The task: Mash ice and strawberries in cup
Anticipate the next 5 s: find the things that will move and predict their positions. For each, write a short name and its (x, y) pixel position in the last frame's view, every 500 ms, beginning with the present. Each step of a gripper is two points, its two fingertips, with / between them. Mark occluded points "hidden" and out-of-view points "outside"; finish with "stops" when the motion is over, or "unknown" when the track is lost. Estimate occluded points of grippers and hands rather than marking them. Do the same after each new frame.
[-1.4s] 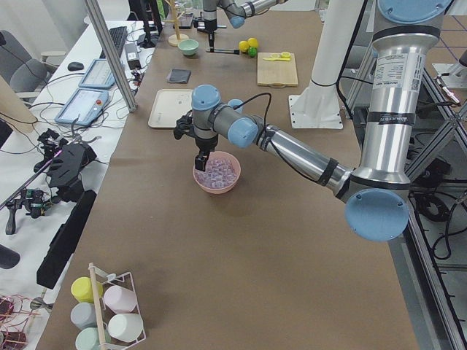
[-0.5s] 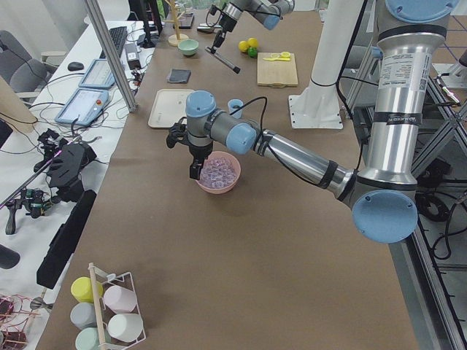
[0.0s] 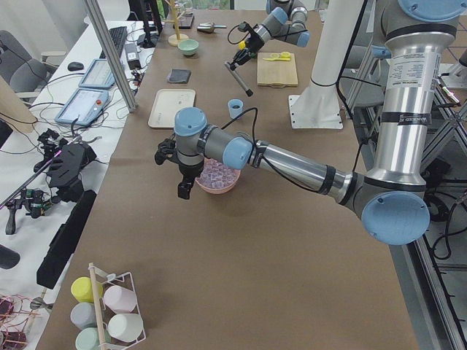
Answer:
steel muddler with black tip: (239, 79) (236, 82) (233, 85) (230, 88) (231, 92) (230, 90) (229, 90) (227, 90) (226, 86) (225, 82) (221, 75)
robot's left gripper: (187, 197)/(197, 177) (192, 204)/(201, 183) stops
robot's right gripper: (230, 70)/(228, 69) (226, 67)/(224, 65) (223, 73)/(221, 71) (224, 78)/(222, 76) (224, 82)/(222, 79) (224, 81)/(222, 79) (220, 72)/(218, 70) (220, 79)/(217, 77) (221, 83)/(219, 81) (221, 77)/(218, 75) (216, 65)/(214, 63)

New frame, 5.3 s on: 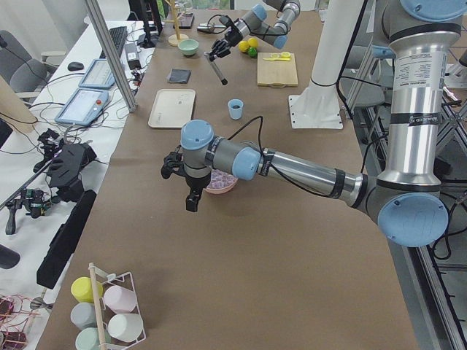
steel muddler with black tip: (216, 69) (221, 62) (226, 56) (229, 52) (230, 54) stops
robot's left gripper: (194, 210)/(203, 189) (198, 215)/(206, 193) (198, 220)/(206, 198) (198, 221)/(205, 199) (197, 220)/(205, 198) (196, 220)/(204, 198) (195, 222)/(203, 201) (191, 238)/(200, 215) (198, 257)/(205, 232) (195, 252)/(202, 227) (198, 252)/(205, 227)
robot's right gripper: (209, 61)/(207, 59) (204, 53)/(203, 51) (213, 49)/(213, 47) (218, 53)/(218, 51) (221, 58)/(221, 56) (222, 59)/(222, 56) (218, 52)/(219, 46) (216, 32)/(216, 27) (228, 13)/(227, 7) (240, 8)/(238, 2) (241, 8)/(239, 2)

